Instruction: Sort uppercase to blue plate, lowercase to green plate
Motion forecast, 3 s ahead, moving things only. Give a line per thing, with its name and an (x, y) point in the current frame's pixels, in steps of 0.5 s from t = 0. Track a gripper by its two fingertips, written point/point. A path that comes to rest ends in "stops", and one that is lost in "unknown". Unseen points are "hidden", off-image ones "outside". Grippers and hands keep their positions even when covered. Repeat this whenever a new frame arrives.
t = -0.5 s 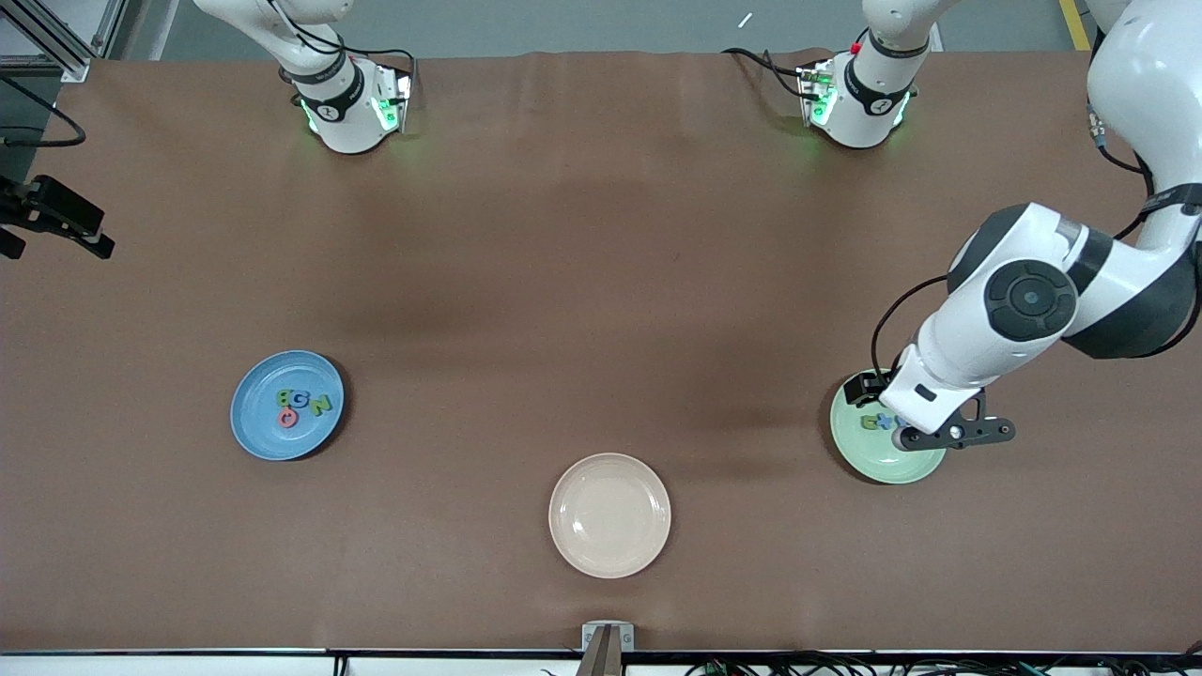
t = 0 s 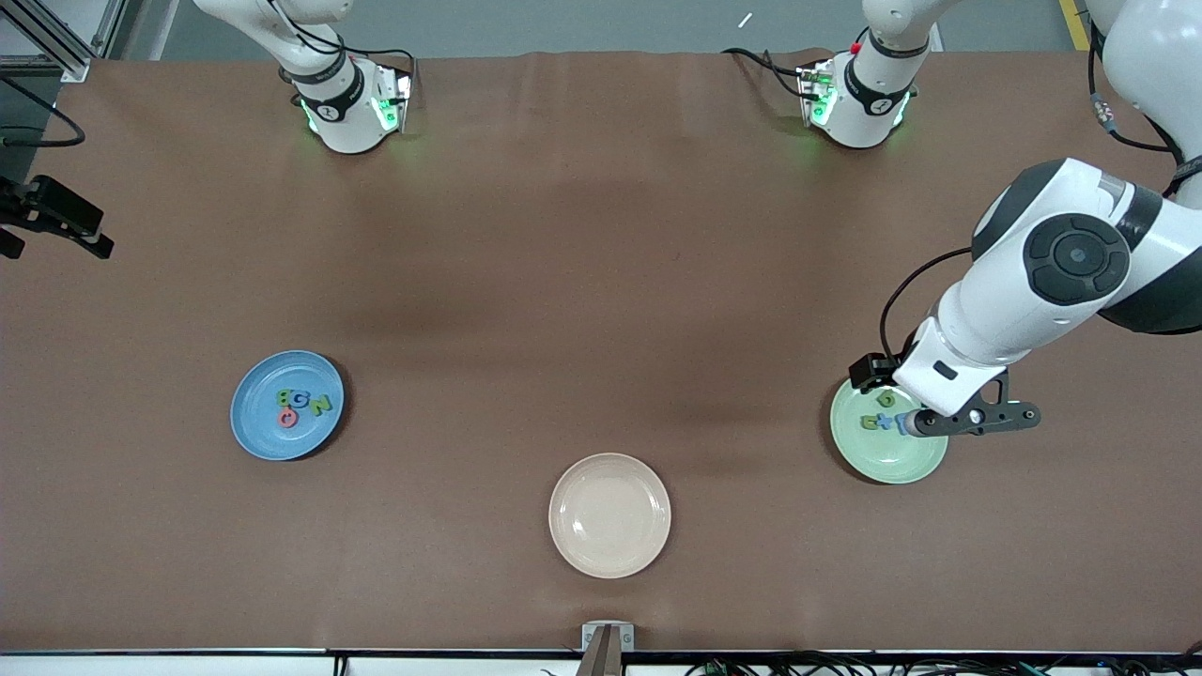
robot's left gripper: (864, 388)/(932, 383) (834, 392)/(903, 392) (834, 388)/(906, 385) (932, 368)/(1011, 366) (1006, 273)/(1087, 267) (993, 234)/(1073, 231) (996, 218)/(1077, 218)

